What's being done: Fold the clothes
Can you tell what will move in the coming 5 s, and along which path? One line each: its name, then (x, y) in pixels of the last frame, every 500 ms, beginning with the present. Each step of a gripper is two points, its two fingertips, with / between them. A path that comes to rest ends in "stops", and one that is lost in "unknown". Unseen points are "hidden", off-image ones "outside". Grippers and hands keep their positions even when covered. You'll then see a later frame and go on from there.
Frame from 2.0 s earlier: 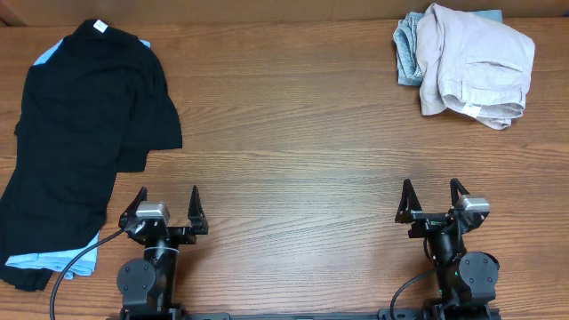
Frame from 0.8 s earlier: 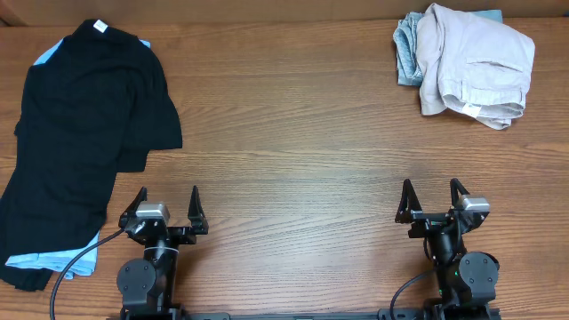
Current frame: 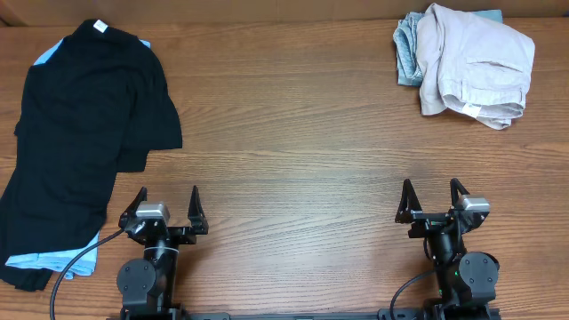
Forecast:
black t-shirt: (78, 135) (78, 135) (78, 135) (78, 135) (78, 135) (78, 135) (78, 135) (78, 135) (78, 134) (88, 129) (116, 121)
robot's left gripper: (145, 190)/(192, 187) (145, 190)/(192, 187) (146, 190)/(188, 183) (120, 176)/(172, 168) (123, 120)/(175, 112) (153, 115)/(188, 114) (162, 135)/(193, 135) (175, 138)/(176, 138) (164, 100)/(164, 100) outside outside
robot's right gripper: (407, 181)/(452, 181) (405, 182)/(449, 180) (400, 182)/(442, 176) (419, 155)/(468, 151) (405, 97)/(454, 100) (386, 103)/(422, 106) (388, 113)/(414, 116) (389, 122)/(410, 124) (389, 119)/(409, 122) (356, 116)/(373, 116) (283, 128)/(303, 118)

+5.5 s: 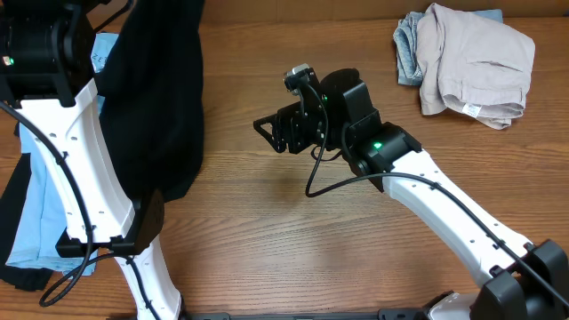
black t-shirt: (142, 114) (172, 119) (205, 128) (210, 129) (207, 128) (201, 126) (201, 126) (201, 126) (203, 125) (203, 126) (260, 141)
robot's right gripper: (257, 125)/(280, 113) (249, 110)/(274, 94) (260, 116)/(286, 99) (264, 129)/(290, 113) (243, 133)/(263, 115) (225, 163)/(253, 145) (214, 129)/(248, 108) (200, 107)/(228, 84) (209, 116)/(214, 111) (260, 125)/(260, 125) (346, 104)/(347, 104)

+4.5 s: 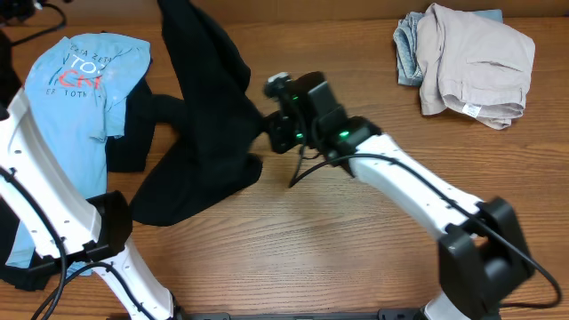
black t-shirt: (203, 126) (264, 143) (276, 148) (276, 148) (276, 148) (277, 147) (279, 141) (281, 135) (275, 132) (269, 130) (264, 131)
robot's left gripper: outside outside (209, 25)/(227, 28) (248, 93)/(273, 99) (273, 107)/(295, 119) (269, 114)/(288, 127) (279, 124)/(279, 124) (272, 39)/(272, 39) outside outside outside
robot's right gripper: (265, 125)/(266, 125) (348, 106)/(348, 106) (359, 137)/(359, 137) (366, 136)/(366, 136) (373, 136)/(373, 136) (373, 136)/(373, 136) (373, 136)/(373, 136) (373, 136)/(373, 136) (365, 135)/(365, 135) (354, 172)/(363, 172) (347, 179)/(366, 180)

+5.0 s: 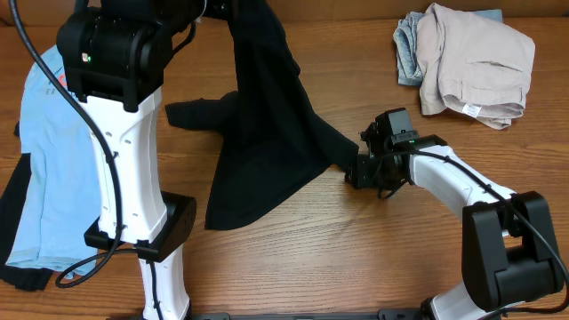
black t-shirt: (264, 131) (264, 131) (264, 131) (263, 131) (265, 129) (266, 130) (265, 132) (264, 134) (263, 134) (265, 126) (276, 87)
robot's right gripper: (347, 179)/(366, 180) (336, 164)/(358, 162) (340, 163)/(355, 162) (363, 162)/(363, 162) (370, 134)/(370, 134) (373, 154)/(374, 154) (365, 171)/(380, 174) (344, 172)/(366, 169) (343, 172)/(366, 168) (355, 168)/(358, 168) (391, 141)/(391, 141)

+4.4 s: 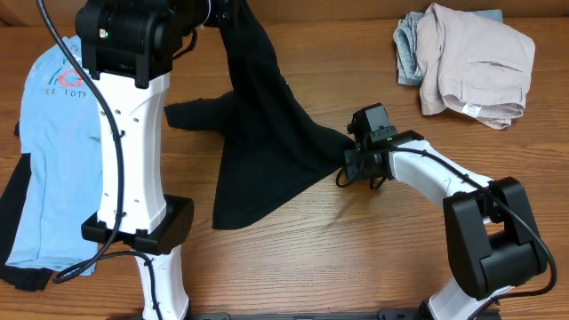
black t-shirt: (263, 134) (274, 95) (285, 56) (293, 64) (301, 103) (293, 82) (271, 114) (282, 79) (281, 46) (262, 16) (262, 46)
robot's left gripper: outside outside outside outside outside outside outside outside outside outside (100, 34)/(100, 34)
robot's right gripper: (354, 168)/(359, 167) (378, 162)/(379, 162) (492, 56)/(492, 56) (557, 60)/(557, 60) (552, 67)/(552, 67) (548, 65)/(548, 65) outside outside outside outside (449, 40)/(450, 40)

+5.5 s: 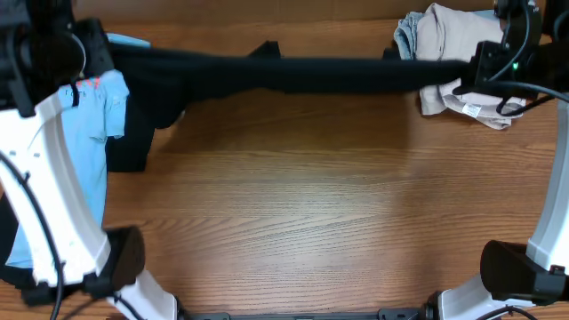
black t-shirt: (262, 76) (288, 120) (302, 155) (307, 170) (309, 173) stops
robot's left gripper: (89, 61)/(89, 61) (131, 149)/(131, 149) (174, 209)/(174, 209) (181, 237)/(205, 228) (167, 223)/(192, 213) (182, 203)/(210, 197) (234, 262)/(256, 260) (223, 258)/(237, 254) (227, 228)/(235, 226) (223, 241)/(228, 240) (227, 251)/(229, 250)
robot's right gripper: (465, 80)/(466, 80) (456, 150)/(456, 150) (431, 229)/(436, 232) (419, 223)/(449, 244) (413, 198)/(441, 217) (394, 182)/(422, 194) (394, 179)/(422, 190) (393, 179)/(422, 190) (393, 177)/(422, 188) stops

